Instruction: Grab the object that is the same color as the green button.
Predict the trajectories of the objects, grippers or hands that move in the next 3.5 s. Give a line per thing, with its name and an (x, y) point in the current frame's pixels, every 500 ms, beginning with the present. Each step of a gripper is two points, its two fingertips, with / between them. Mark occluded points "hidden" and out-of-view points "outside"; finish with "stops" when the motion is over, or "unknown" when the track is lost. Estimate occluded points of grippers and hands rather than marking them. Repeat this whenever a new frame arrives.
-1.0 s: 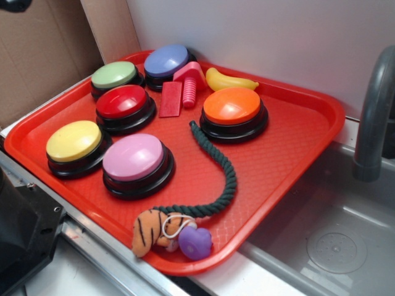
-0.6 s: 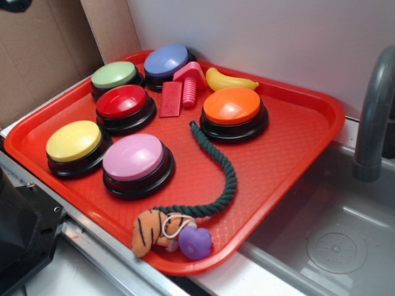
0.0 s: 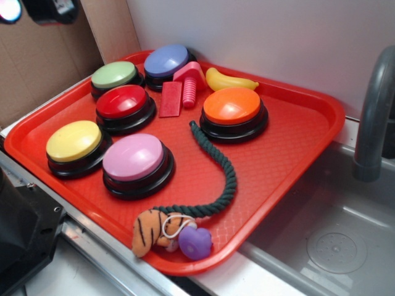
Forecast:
dark green rope: (226, 184) (226, 184) (226, 184) (226, 184) (226, 184) (222, 180) (202, 159) (182, 139)
robot's right gripper: (20, 27)/(64, 25) (86, 61)/(145, 50) (173, 126)/(233, 115) (207, 164)/(262, 152) (214, 176)/(266, 164) (224, 176)/(255, 169) (222, 169)/(241, 166) (194, 103)/(209, 102)

